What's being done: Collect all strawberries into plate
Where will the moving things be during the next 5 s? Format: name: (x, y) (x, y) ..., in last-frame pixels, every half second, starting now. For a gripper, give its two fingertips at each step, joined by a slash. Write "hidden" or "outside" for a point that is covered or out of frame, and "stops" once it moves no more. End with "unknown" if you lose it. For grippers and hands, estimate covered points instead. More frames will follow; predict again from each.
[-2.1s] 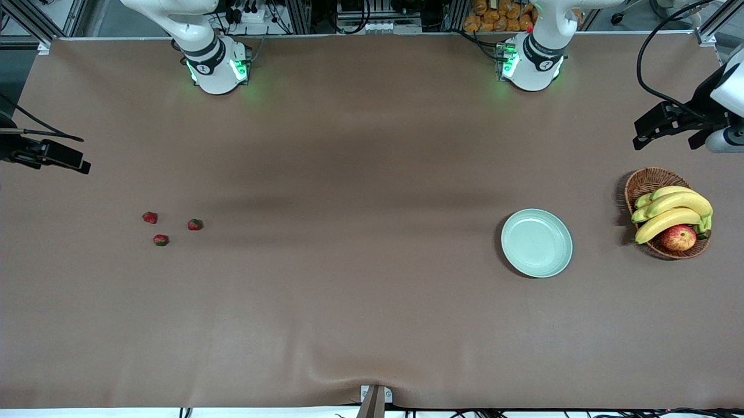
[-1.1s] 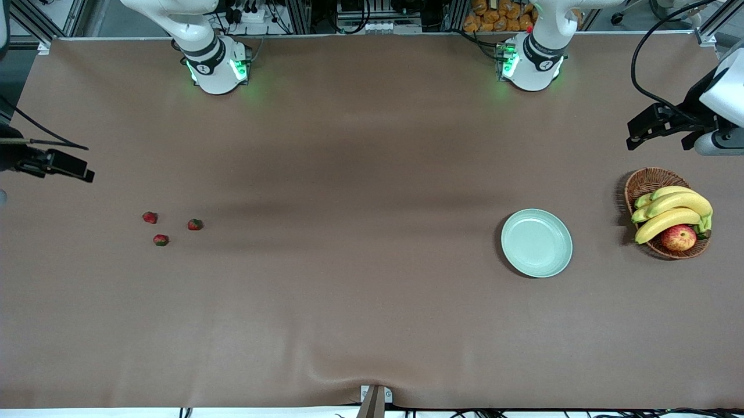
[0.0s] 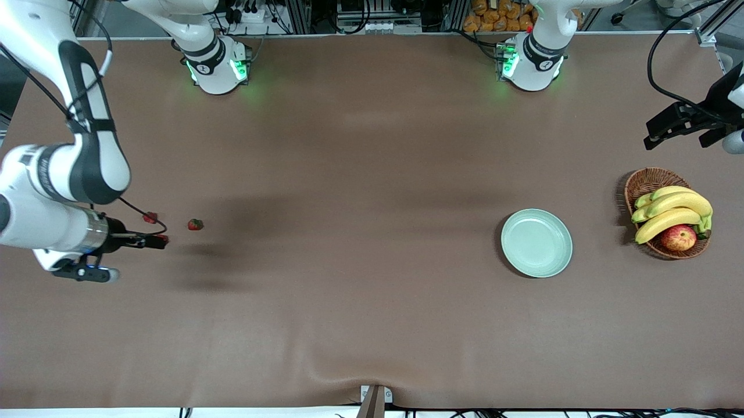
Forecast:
red strawberry: (195, 224) (195, 224) (195, 224) hidden hidden hidden (331, 225) (378, 212) (394, 214) stops
robot's left gripper: (647, 147)/(698, 144) (651, 142)/(703, 139) (649, 144)/(700, 141) (643, 145)/(694, 143) (644, 145)/(694, 142) (644, 147)/(694, 143) (646, 147)/(695, 144) (642, 151)/(692, 148) (632, 156)/(681, 154) (604, 169)/(652, 170) (576, 193)/(619, 194)
robot's right gripper: (129, 241)/(161, 245) (158, 230)/(187, 234) (171, 226)/(195, 229) (182, 223)/(202, 225) (189, 224)/(199, 225) (222, 243)/(232, 244) (329, 226)/(339, 226) (377, 210)/(387, 209) (390, 211)/(403, 211) (368, 228)/(396, 230) (283, 242)/(312, 248)

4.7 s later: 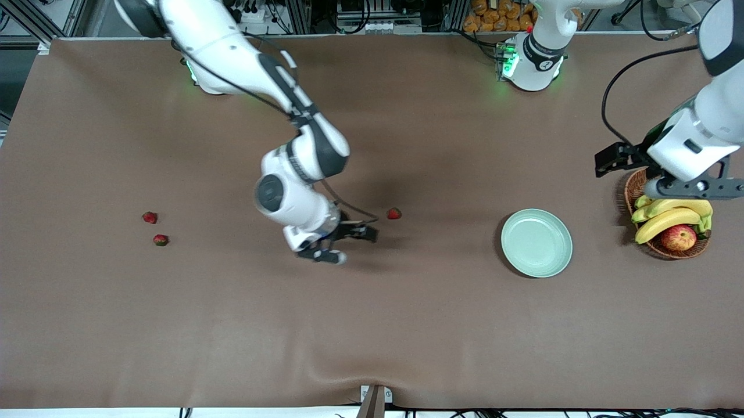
robot's left gripper: (598, 174)/(645, 175) (558, 204)/(598, 204) (522, 212)/(557, 208) (441, 212)/(472, 203) (399, 222)/(427, 210) (383, 220)/(407, 209) (384, 218)/(405, 208) (386, 217)/(403, 209) (389, 217)/(399, 212) (417, 230)/(427, 225) (490, 236)/(501, 232)
robot's right gripper: (346, 235)/(374, 239) (244, 243)/(275, 251) (151, 246)/(183, 252) (120, 253)/(154, 254) (135, 251)/(165, 251) (143, 245)/(170, 244) (153, 243)/(167, 242) (154, 261)/(164, 260) (232, 261)/(242, 261) (283, 252)/(293, 254) (340, 244)/(349, 246)

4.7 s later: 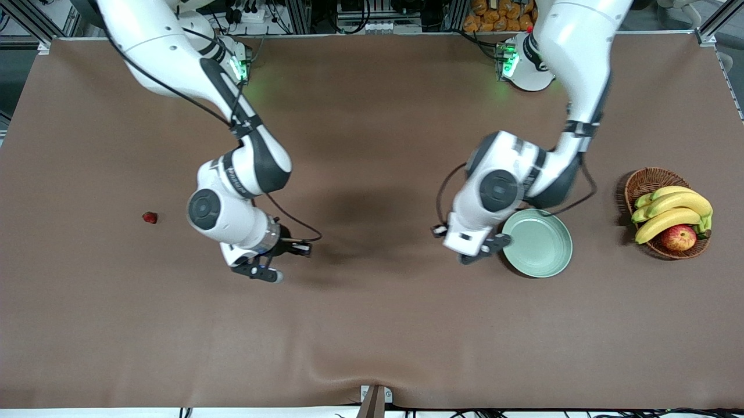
robot's left gripper: (444, 232)/(456, 227) (511, 237)/(522, 233) (514, 247)/(539, 237) (495, 242)/(528, 233) (466, 229)/(500, 223) (414, 221)/(447, 221) (391, 229)/(422, 229) (389, 227)/(413, 227) (394, 228)/(409, 227) (401, 237)/(411, 236) (442, 257)/(453, 254)
robot's right gripper: (300, 251)/(309, 253) (360, 236)/(369, 238) (389, 228)/(398, 230) (393, 226)/(409, 231) (335, 247)/(359, 259) (240, 245)/(269, 255) (159, 237)/(188, 243) (132, 227)/(163, 231) (129, 219)/(160, 222) (126, 218)/(156, 218) (135, 217)/(156, 217)

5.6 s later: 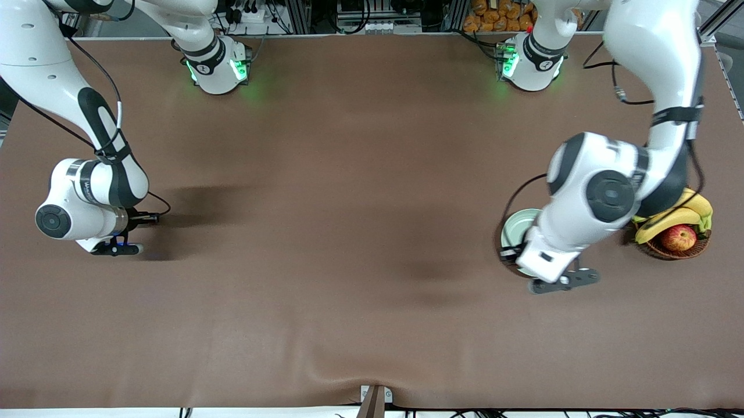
red strawberry: hidden hidden (250, 244) (331, 237) (381, 231) (397, 229) (414, 237) (416, 238) hidden hidden hidden
robot's left gripper: (509, 262)/(521, 260) (559, 261)/(572, 260) (585, 257)/(597, 257) (562, 259)/(573, 260) (536, 251)/(548, 251) (510, 251)/(540, 246) (457, 238)/(488, 231) (420, 233)/(450, 225) (405, 238)/(430, 231) (410, 236)/(423, 233) (414, 244)/(424, 242)
robot's right gripper: (146, 217)/(156, 217) (153, 244)/(165, 243) (250, 242)/(260, 242) (343, 233)/(353, 235) (378, 230)/(388, 231) (393, 227)/(403, 228) (368, 240)/(396, 244) (282, 240)/(315, 248) (186, 204)/(225, 213) (106, 189)/(147, 193) (45, 179)/(92, 180)

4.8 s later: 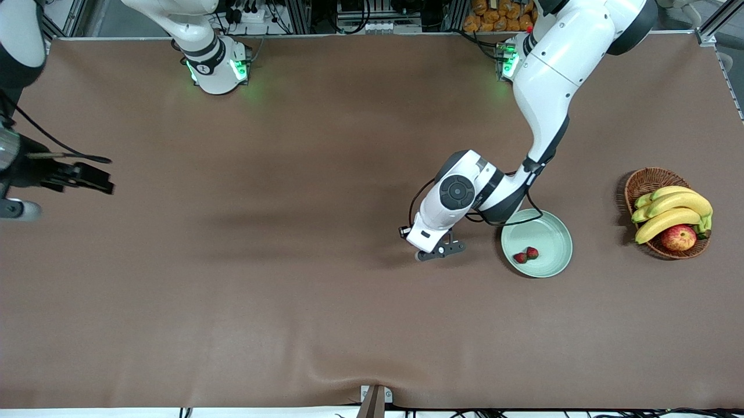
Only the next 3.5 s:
robot's left gripper: (411, 237)/(421, 235) (435, 252)/(445, 249) (504, 244)/(515, 242) (526, 239)/(547, 238) (548, 236)/(585, 233) (584, 231)/(628, 225) (608, 205)/(658, 197) (615, 176)/(664, 170)
robot's right gripper: (67, 188)/(112, 189) (35, 178)/(83, 178) (37, 178)/(86, 177) (36, 177)/(85, 177) (45, 172)/(90, 170) (39, 167)/(84, 166) (35, 163)/(82, 161) (45, 163)/(92, 160)

